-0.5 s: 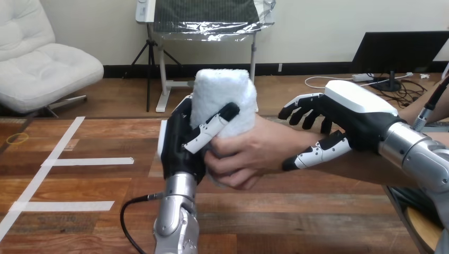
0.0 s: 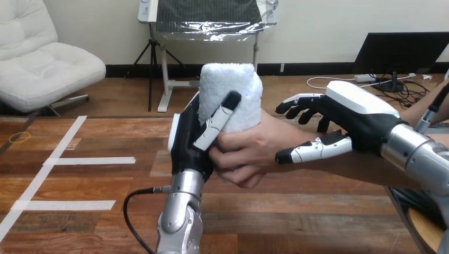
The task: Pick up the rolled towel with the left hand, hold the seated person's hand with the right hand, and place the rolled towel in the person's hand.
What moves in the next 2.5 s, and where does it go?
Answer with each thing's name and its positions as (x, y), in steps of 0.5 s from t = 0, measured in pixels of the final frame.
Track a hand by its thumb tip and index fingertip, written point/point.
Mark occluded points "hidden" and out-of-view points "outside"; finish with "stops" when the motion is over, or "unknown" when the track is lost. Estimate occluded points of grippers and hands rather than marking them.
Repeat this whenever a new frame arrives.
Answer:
rolled white towel: (230, 115) (235, 107) (241, 98) (243, 94) (245, 101) (250, 106)
left robot hand: (237, 94)/(206, 87) (222, 80)/(212, 67) (208, 66)/(217, 46) (193, 58)/(217, 33) (168, 74)/(197, 49) (144, 102)/(176, 72)
right robot hand: (276, 159)/(277, 111) (292, 140)/(287, 92) (308, 120)/(296, 72) (326, 102)/(308, 52) (350, 100)/(321, 42) (381, 102)/(344, 22)
person's left hand: (243, 112)/(216, 134) (248, 107)/(219, 126) (254, 102)/(223, 119) (257, 100)/(224, 116) (260, 107)/(227, 123) (265, 112)/(232, 128)

